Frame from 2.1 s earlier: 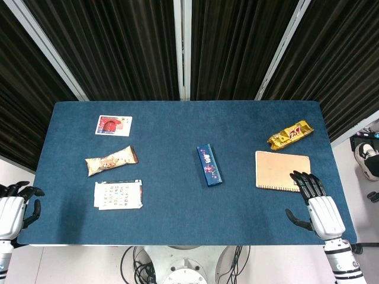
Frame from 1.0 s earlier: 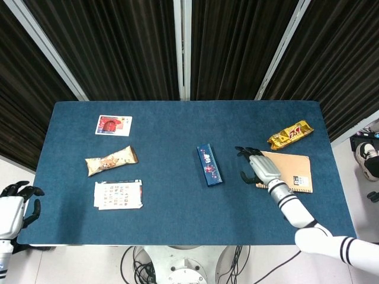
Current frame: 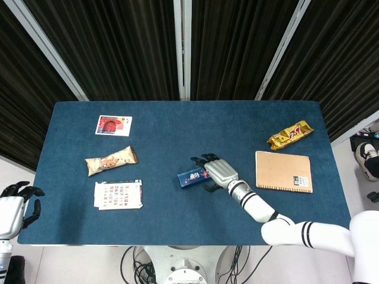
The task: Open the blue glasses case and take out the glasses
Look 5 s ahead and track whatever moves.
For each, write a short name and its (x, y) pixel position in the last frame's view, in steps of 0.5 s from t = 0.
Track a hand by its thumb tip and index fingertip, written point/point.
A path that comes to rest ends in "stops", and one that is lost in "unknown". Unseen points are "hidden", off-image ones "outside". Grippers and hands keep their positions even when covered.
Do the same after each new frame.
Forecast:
blue glasses case: (196, 176) (196, 176) (196, 176) (195, 174) (193, 168) (192, 167) (198, 173) (202, 184) (205, 187) (218, 202) (222, 209)
thin-rimmed glasses: hidden hidden hidden hidden (195, 175) (195, 175) (194, 180) hidden (195, 196) (211, 196) (215, 197)
right robot hand: (204, 186)/(191, 159) (208, 182)/(195, 160) (204, 181)/(193, 165) (202, 175)/(191, 159) (200, 163)/(190, 143) (212, 169)/(200, 152) (214, 189)/(199, 173) (192, 193)/(174, 177) (184, 190)/(166, 174) (216, 187)/(201, 169) (217, 193)/(205, 178)

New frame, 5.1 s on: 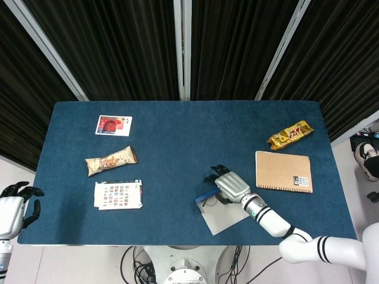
blue glasses case: (222, 209) (221, 208) (221, 206) (214, 193) (203, 173) (200, 165) stops
thin-rimmed glasses: (216, 198) (215, 196) (216, 195) (209, 183) (202, 167) (200, 167) (203, 177) (203, 178) (201, 181) (186, 195) (171, 204)
right robot hand: (216, 195)/(204, 181) (215, 193)/(207, 188) (216, 192)/(210, 186) (210, 179)/(204, 173) (203, 161)/(198, 154) (198, 155)/(193, 144) (195, 160)/(187, 135) (207, 179)/(203, 170) (204, 181)/(201, 176) (189, 192)/(182, 186) (199, 193)/(187, 177)

